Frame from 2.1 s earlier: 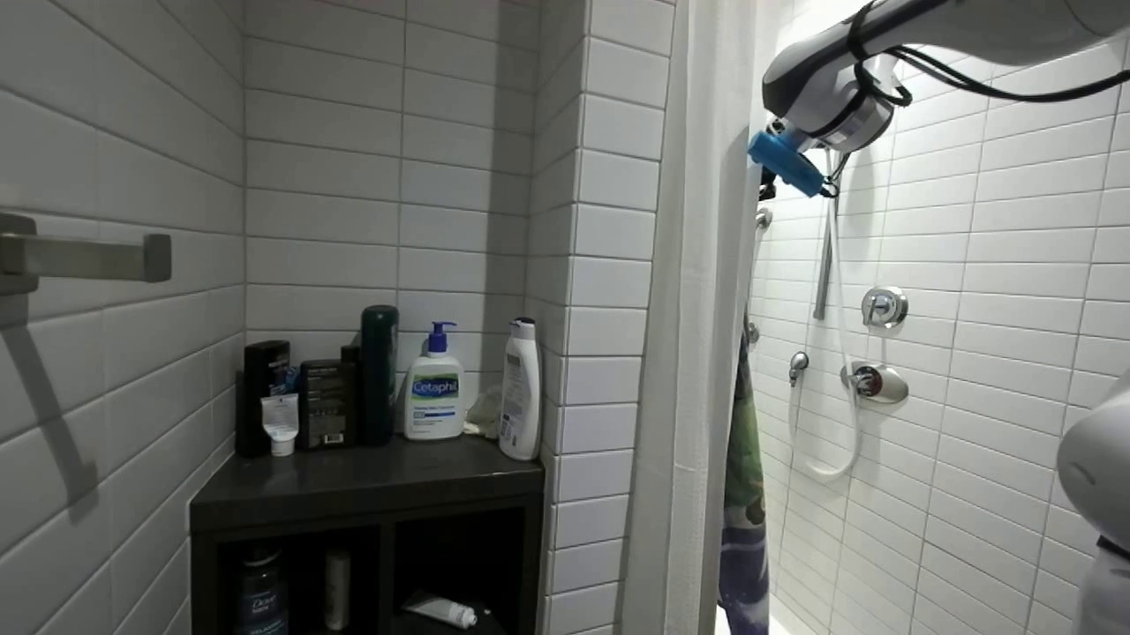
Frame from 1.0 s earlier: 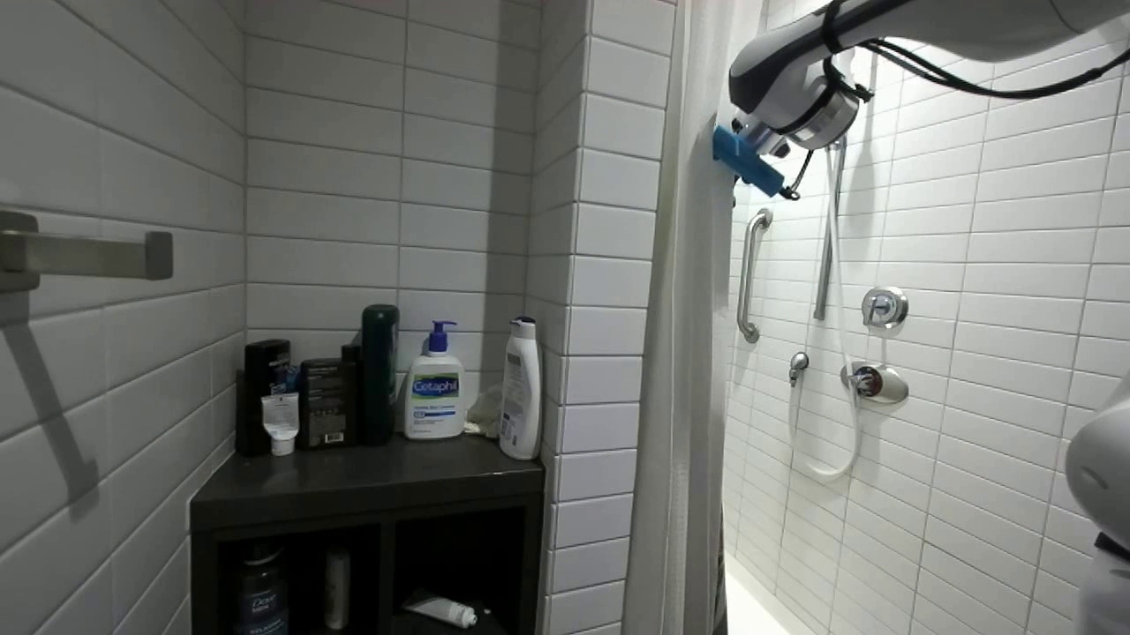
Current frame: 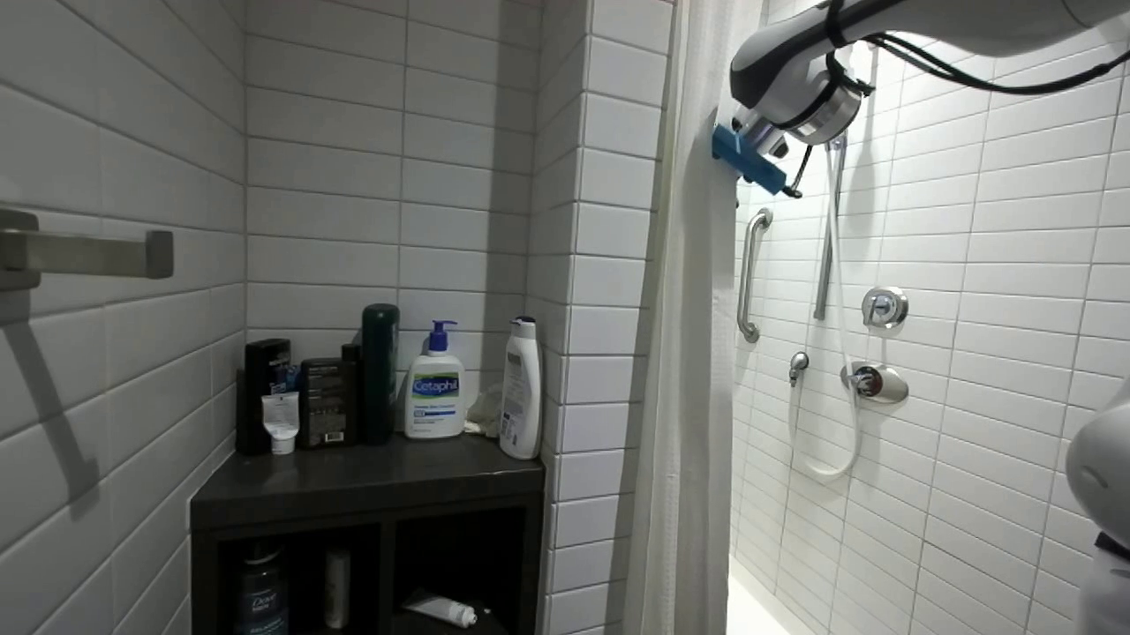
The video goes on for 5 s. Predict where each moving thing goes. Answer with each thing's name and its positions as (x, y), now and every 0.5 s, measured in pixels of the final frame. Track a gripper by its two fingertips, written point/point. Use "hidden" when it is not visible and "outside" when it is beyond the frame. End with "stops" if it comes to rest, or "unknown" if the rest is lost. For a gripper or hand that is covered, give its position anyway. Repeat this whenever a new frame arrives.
gripper: (681, 229)/(668, 220) (682, 230)/(668, 220) (725, 237)/(692, 215) (802, 220)/(756, 204) (839, 209)/(788, 201) (820, 207)/(770, 186) (811, 206)/(763, 177) (773, 213)/(725, 185) (739, 227)/(691, 203) (723, 238)/(673, 214) (750, 262)/(700, 244)

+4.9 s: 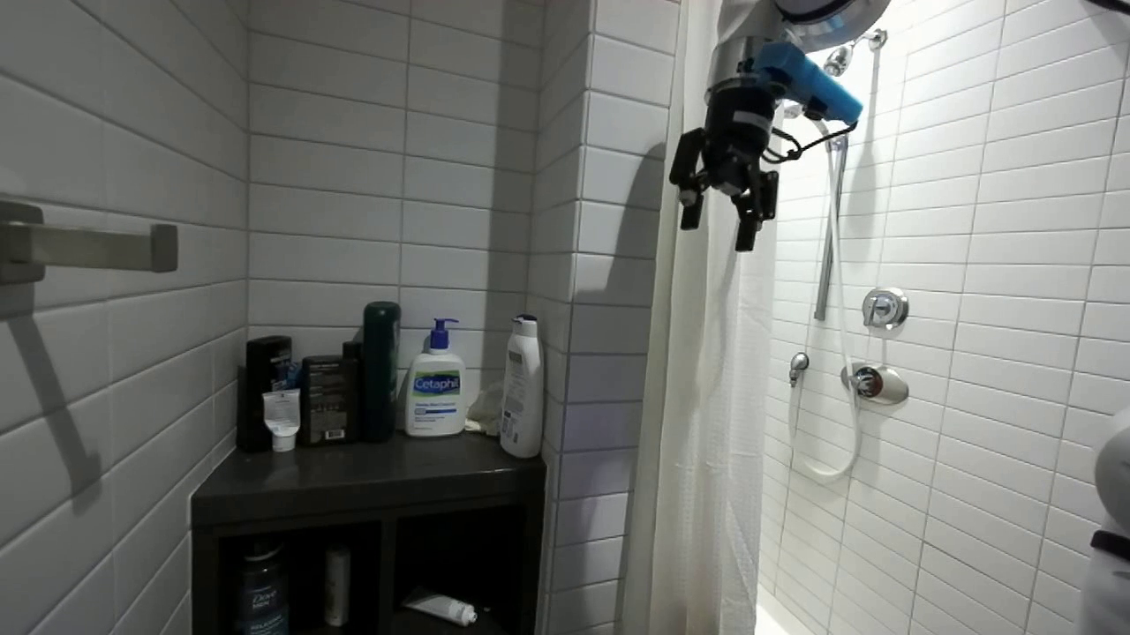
gripper: (739, 253)/(689, 232) (747, 281)/(702, 268) (729, 301)/(690, 286) (738, 301)/(707, 282) (739, 301)/(708, 282) (718, 314)/(688, 286) (674, 357)/(642, 343) (617, 379)/(583, 386) (559, 382)/(521, 413) (533, 360)/(486, 393) (529, 321)/(473, 341)

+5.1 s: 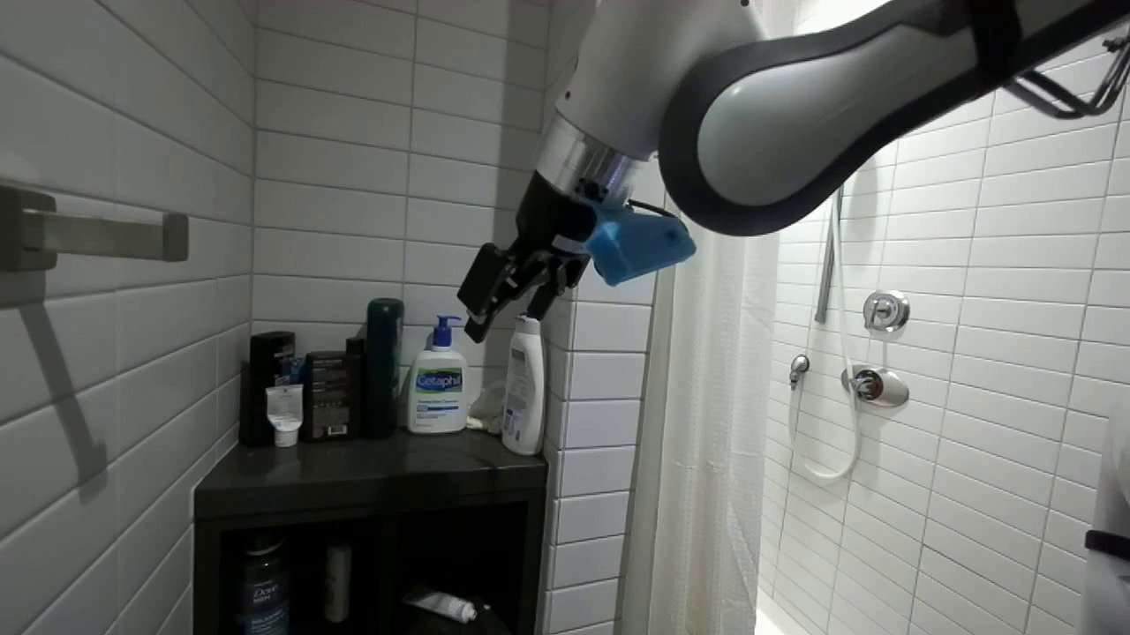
gripper: (529, 318)/(473, 337) (525, 306)/(467, 328) (520, 321)/(462, 347) (532, 350)/(475, 374) (532, 361)/(475, 385) (528, 360)/(469, 384) (532, 356)/(473, 379) (526, 366)/(468, 393) (518, 363)/(460, 389) (513, 379)/(455, 406) (529, 379)/(473, 402)

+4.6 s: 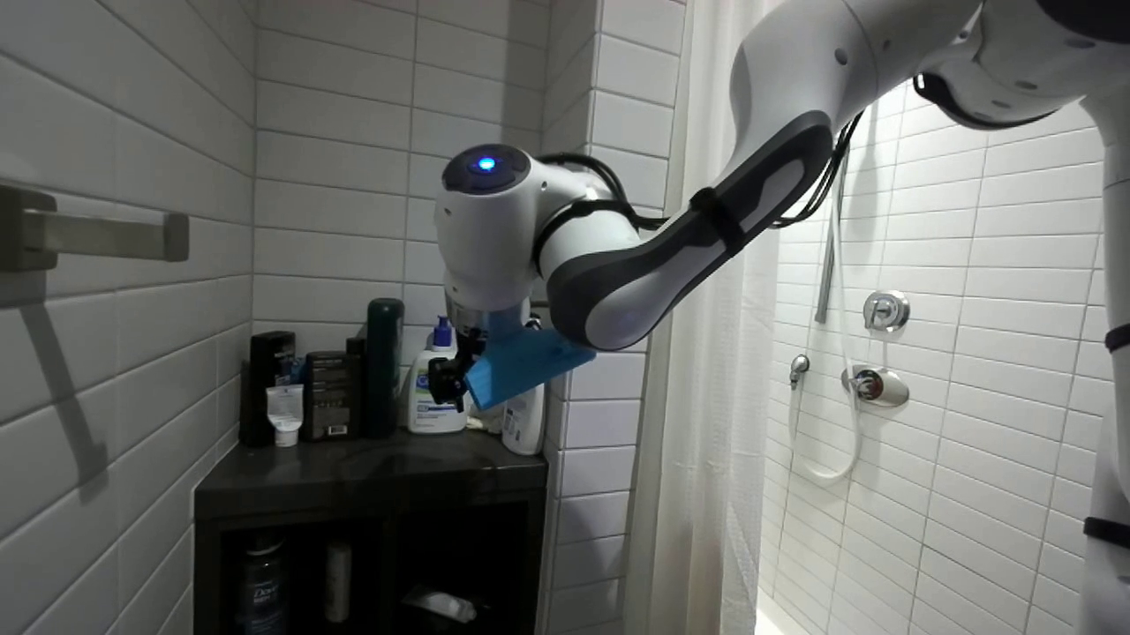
gripper: (516, 381)/(458, 406) (531, 378)/(475, 400) (529, 363)/(474, 385) (527, 367)/(472, 388) (533, 360)/(478, 380) (536, 350)/(481, 368) stops

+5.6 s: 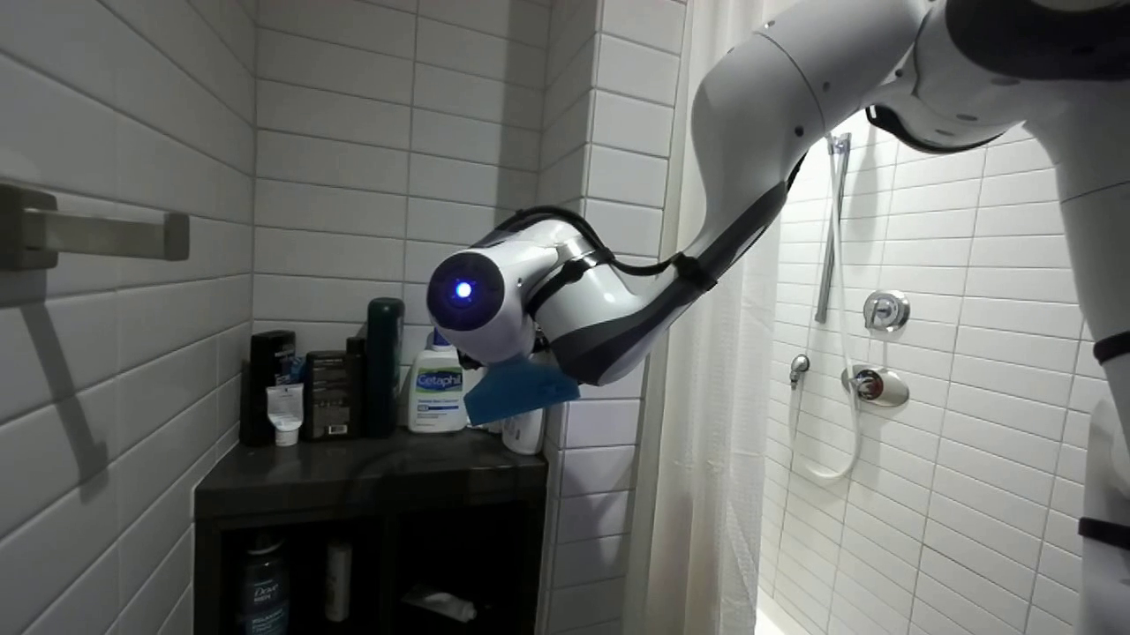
white body wash bottle: (521, 390) (521, 390) (519, 390) (517, 390) (516, 388) (507, 386) (488, 379) (494, 369) (534, 365) (618, 350) (721, 328)
gripper: (542, 349)/(489, 363) (542, 352)/(490, 366) (540, 352)/(489, 364) (537, 352)/(494, 361) (533, 356)/(511, 361) (522, 357)/(500, 361) (500, 342)/(476, 348) (498, 329)/(471, 337) (537, 319)/(507, 328) (617, 307)/(585, 316) (743, 280)/(711, 287)

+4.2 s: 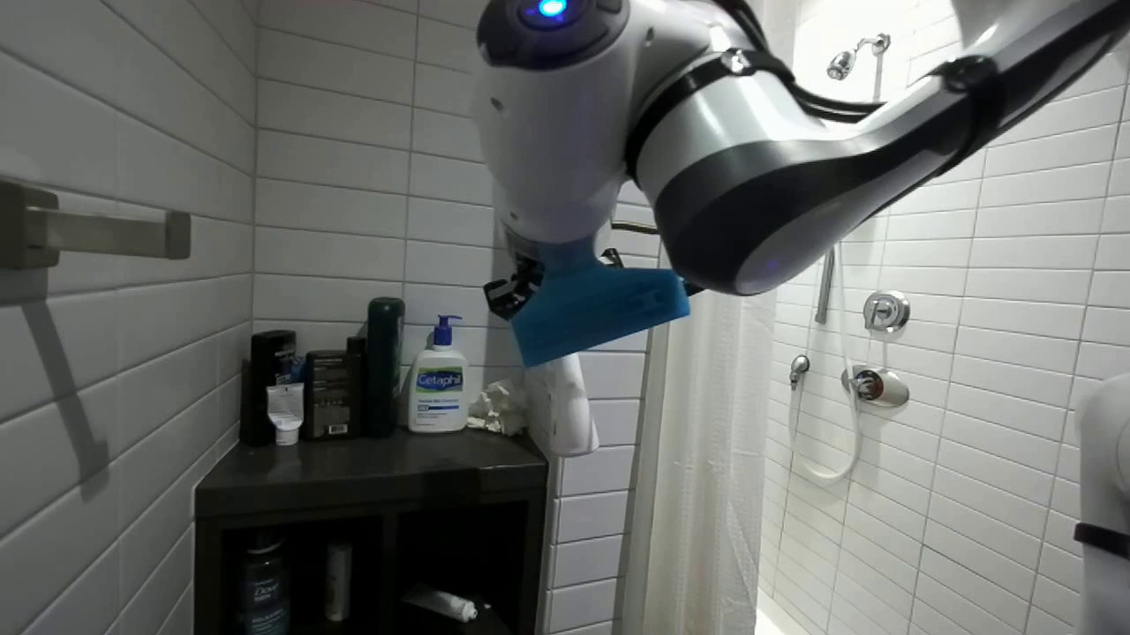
white body wash bottle: (556, 363) (659, 341) (762, 319) (851, 298) (875, 299) (897, 276) (929, 261) (926, 262) (909, 267) stops
gripper: (567, 315)/(536, 324) (662, 297)/(630, 306) (794, 275)/(760, 281) (870, 262)/(834, 264) (900, 270)/(865, 270) (918, 247)/(886, 248) (944, 234)/(918, 234) (936, 219)/(916, 216) (913, 238)/(895, 234) (907, 254)/(890, 250) (912, 257)/(896, 255)

